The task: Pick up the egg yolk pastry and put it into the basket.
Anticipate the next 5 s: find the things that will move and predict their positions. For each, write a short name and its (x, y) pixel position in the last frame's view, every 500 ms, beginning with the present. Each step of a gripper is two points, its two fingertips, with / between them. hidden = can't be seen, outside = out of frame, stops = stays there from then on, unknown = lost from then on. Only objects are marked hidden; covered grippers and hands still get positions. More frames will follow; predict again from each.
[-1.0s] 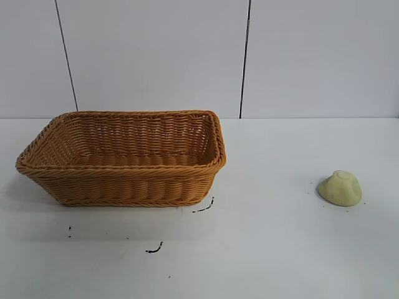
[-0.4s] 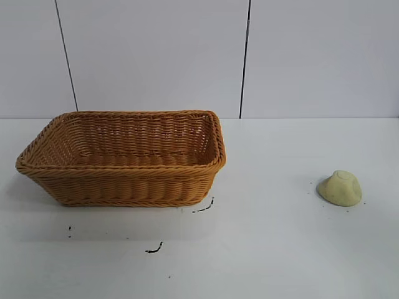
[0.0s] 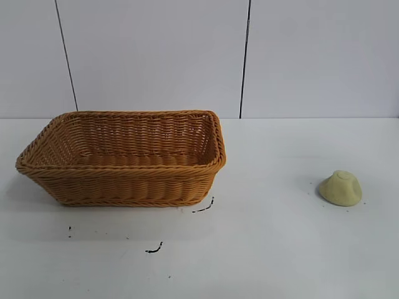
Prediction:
pale yellow egg yolk pastry: (340, 189) (340, 189) (340, 189) (340, 189) (340, 189) (340, 189) (342, 187) (346, 157) (348, 87) (312, 47) (217, 59)
robot's right gripper: outside outside (356, 103)/(396, 104) (323, 139)/(358, 137) (318, 172)/(353, 171) (316, 189)/(351, 187) (330, 190)/(343, 190) (333, 161)/(343, 161) (336, 85)/(347, 85) (304, 43)/(313, 43) (197, 62)/(205, 61)

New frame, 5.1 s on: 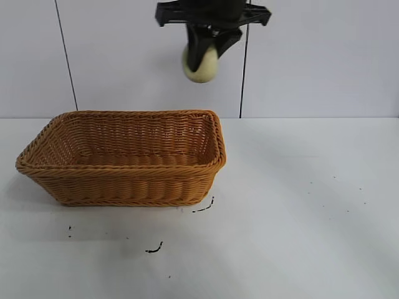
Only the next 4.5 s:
pale yellow egg yolk pastry: (200, 62) (147, 121) (144, 161) stops
robot's right gripper: (179, 68)/(188, 67) (132, 141)/(141, 139) (120, 151)/(151, 142) (113, 71)/(150, 66) (216, 62)/(247, 58) (309, 57)/(341, 56) (340, 46)/(378, 46) outside outside outside

